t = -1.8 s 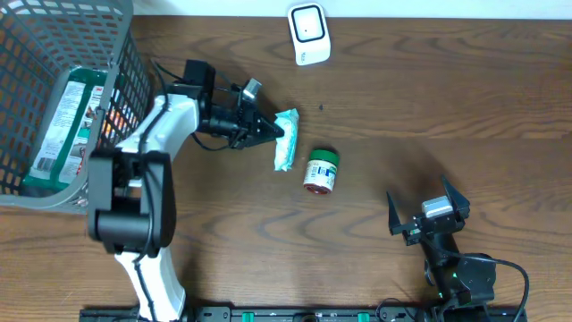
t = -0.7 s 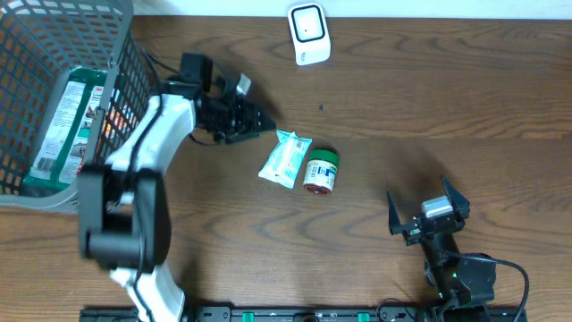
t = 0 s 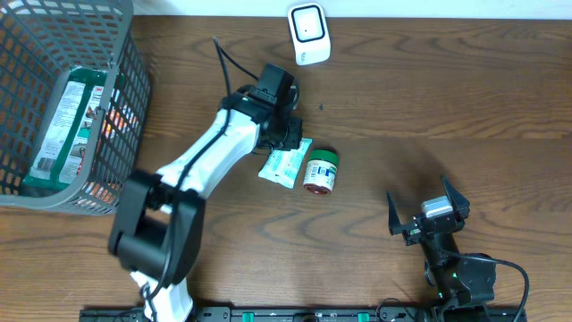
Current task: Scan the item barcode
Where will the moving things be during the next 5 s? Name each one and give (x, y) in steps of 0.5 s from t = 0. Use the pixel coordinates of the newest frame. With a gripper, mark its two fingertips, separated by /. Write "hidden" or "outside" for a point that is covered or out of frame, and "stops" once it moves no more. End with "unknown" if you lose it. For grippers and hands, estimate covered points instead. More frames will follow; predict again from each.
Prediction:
robot's left gripper: (292, 139)/(293, 139) (281, 161)/(282, 161) (273, 176)/(275, 176) (293, 125)/(294, 125) (285, 146)/(287, 147) (290, 125)/(291, 125) (285, 145)/(286, 145) (294, 132)/(296, 132) (298, 146)/(299, 146) (245, 137)/(247, 137) (254, 159)/(256, 159)

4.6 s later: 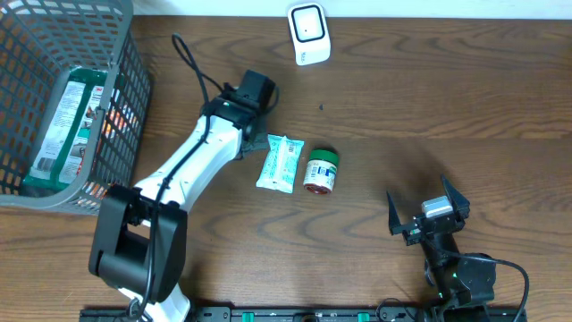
red stick sachet: (118, 121) (118, 121) (118, 121) (118, 121) (118, 121) (118, 121) (106, 134) (64, 115) (55, 87) (171, 129) hidden
robot's left gripper: (240, 139)/(242, 139) (258, 160)/(259, 160) (272, 163)/(273, 163) (252, 141)/(262, 141) (48, 80)/(87, 58) (15, 123)/(53, 101) (68, 153)/(100, 138) (76, 136)/(78, 135) (46, 82)/(48, 81) (196, 133)/(197, 132) (206, 156)/(207, 156)

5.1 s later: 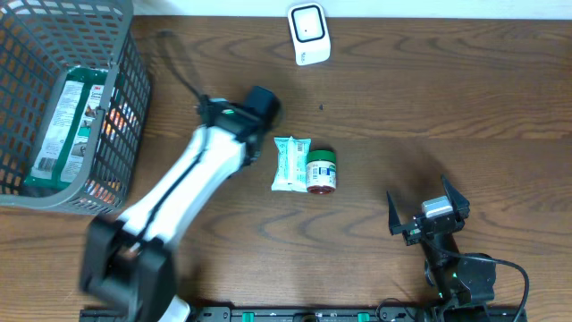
red stick sachet: hidden hidden hidden (206, 164) (206, 164) (207, 165) (209, 165) (216, 164) (256, 170) (267, 171) (269, 169)
robot's left gripper: (209, 157)/(210, 157) (200, 166)/(215, 167) (207, 144)/(229, 145) (204, 157)/(218, 161) (206, 160)/(220, 165) (202, 159)/(216, 163) (205, 160)/(215, 162) (213, 160)/(215, 161) (261, 166)/(262, 166) (270, 166)/(273, 165) (250, 154)/(264, 152)

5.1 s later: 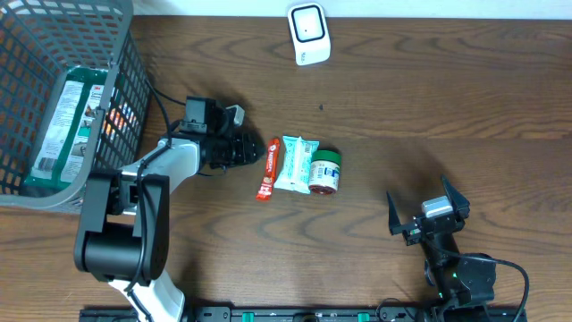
robot's left gripper: (246, 152)/(260, 150) (255, 149)/(263, 150) (263, 158)/(272, 160) (261, 157)/(273, 160) (263, 159)/(275, 161) (265, 162)/(279, 165) (266, 164)/(277, 167) (269, 160)/(270, 160) (269, 157)/(270, 157) (268, 162)/(270, 161) (256, 152)/(266, 147)

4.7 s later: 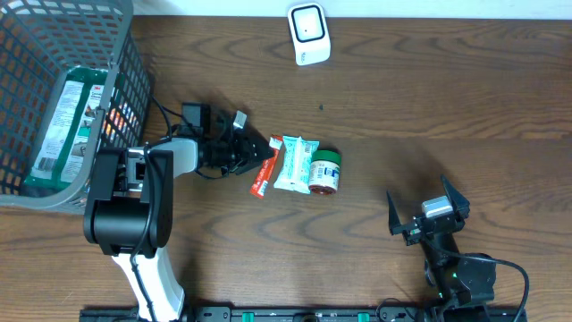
robot's left gripper: (262, 158)/(269, 154) (244, 140)/(255, 137) (256, 172)/(257, 172) (252, 168)/(259, 168) (98, 73)/(129, 58) (13, 159)/(33, 131) (58, 190)/(73, 165) (74, 189)/(88, 163) (77, 200)/(90, 175) (85, 195)/(95, 171) (74, 183)/(85, 156)

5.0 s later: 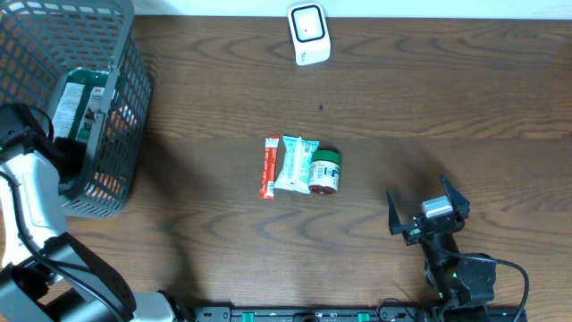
small orange and white packet: (104, 185) (104, 185) (104, 185) (104, 185) (101, 183) (87, 163) (106, 115) (234, 133) (261, 158) (260, 161) (256, 162)
robot's left gripper: (74, 183)/(85, 156) (81, 181)/(92, 158) (88, 183)/(101, 162) (95, 186)/(102, 175) (97, 188)/(103, 178) (56, 152)/(58, 150) (105, 99)/(106, 98) (247, 131)/(248, 131) (260, 151)/(261, 151) (256, 155)/(257, 154) (255, 155)/(256, 155)

